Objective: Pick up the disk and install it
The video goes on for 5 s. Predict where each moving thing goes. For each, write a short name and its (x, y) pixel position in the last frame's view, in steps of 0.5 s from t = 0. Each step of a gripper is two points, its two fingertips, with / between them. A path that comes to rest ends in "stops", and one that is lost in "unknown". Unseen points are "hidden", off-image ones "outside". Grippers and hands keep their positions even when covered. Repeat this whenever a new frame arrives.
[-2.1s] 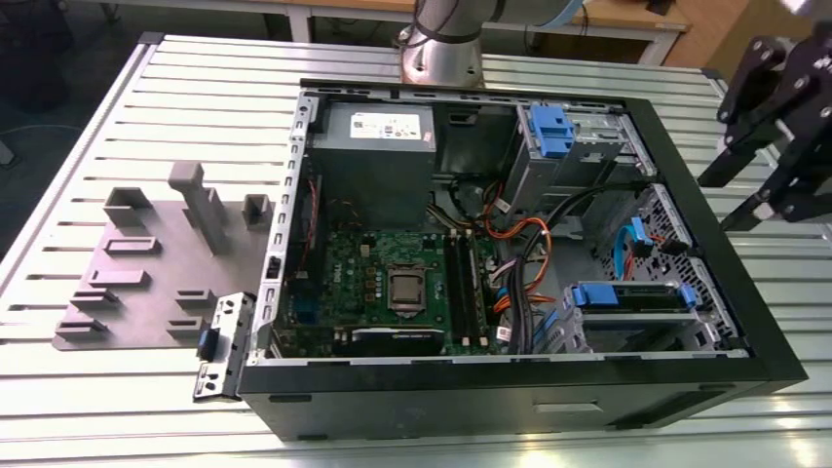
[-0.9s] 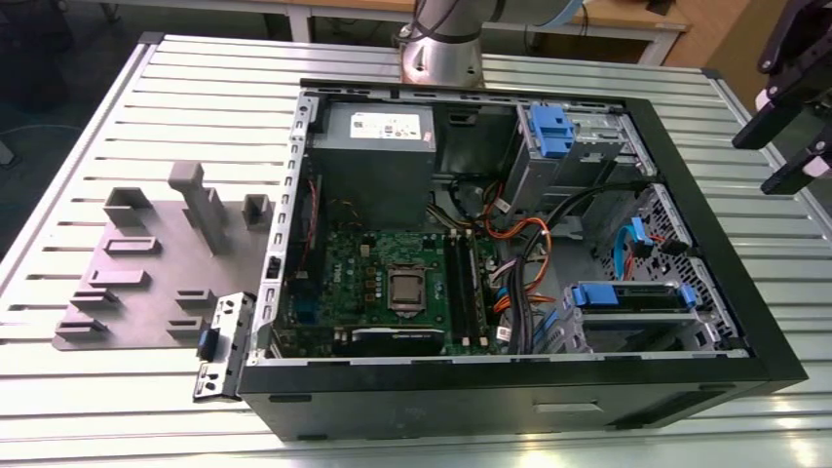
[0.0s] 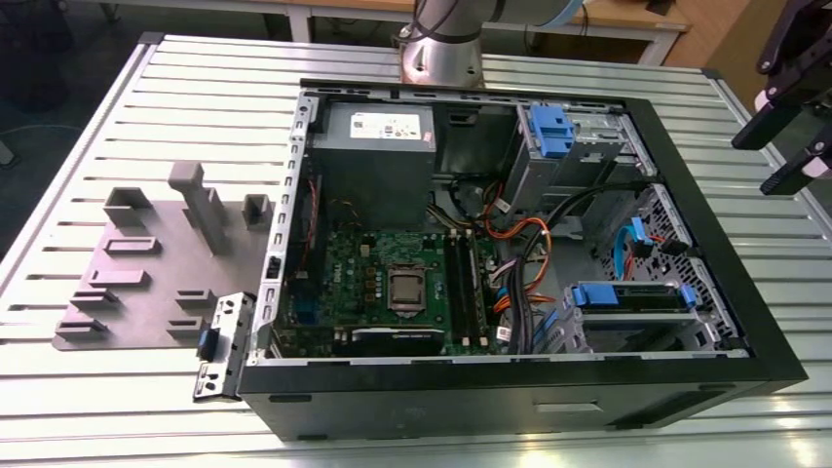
gripper: (748, 144)/(776, 185) (748, 144)/(776, 185) (745, 146)/(774, 187) (736, 150)/(763, 191) (728, 157)/(754, 197) (724, 160)/(750, 201) (721, 162)/(746, 202) (709, 165)/(734, 205) (704, 168)/(727, 207) (696, 171)/(719, 210) (691, 180)/(713, 219)

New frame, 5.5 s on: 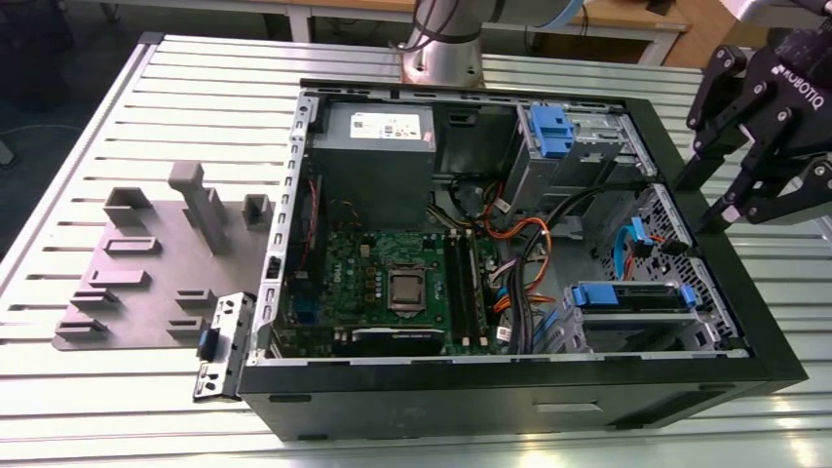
gripper: (685, 188)/(707, 227) (680, 196)/(701, 234) (679, 199)/(701, 237) (678, 201)/(699, 239) (674, 205)/(695, 243) (671, 209)/(692, 247) (667, 214)/(687, 252) (663, 219)/(683, 256) (661, 222)/(680, 259) (659, 225)/(677, 261) (656, 228)/(674, 265)

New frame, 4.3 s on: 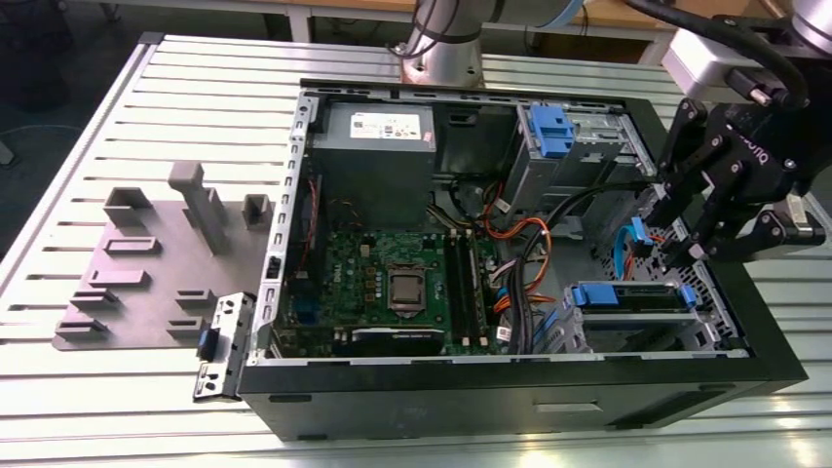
gripper: (660, 223)/(679, 260) (657, 227)/(676, 264) (655, 229)/(673, 266) (653, 230)/(671, 267) (653, 230)/(671, 267) (650, 230)/(668, 266) (647, 234)/(664, 270) stops

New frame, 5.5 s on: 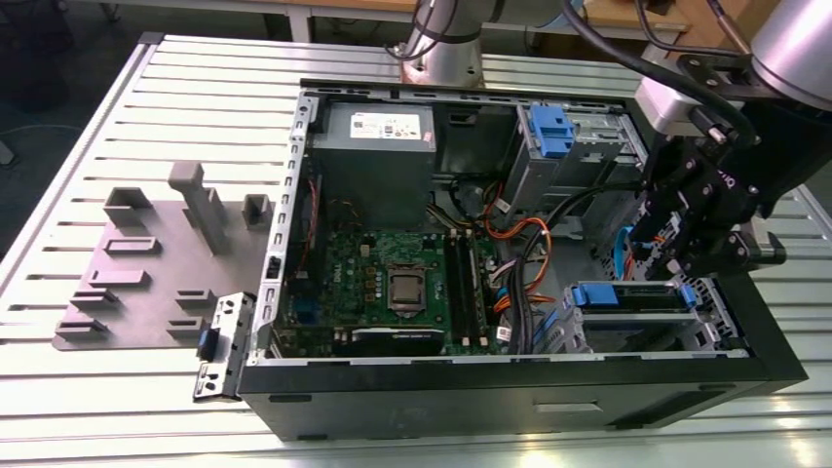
gripper: (643, 238)/(659, 273) (642, 238)/(659, 273) (643, 237)/(660, 273) (641, 237)/(657, 273) (639, 237)/(656, 273) (640, 239)/(654, 271) (644, 249)/(649, 261) stops

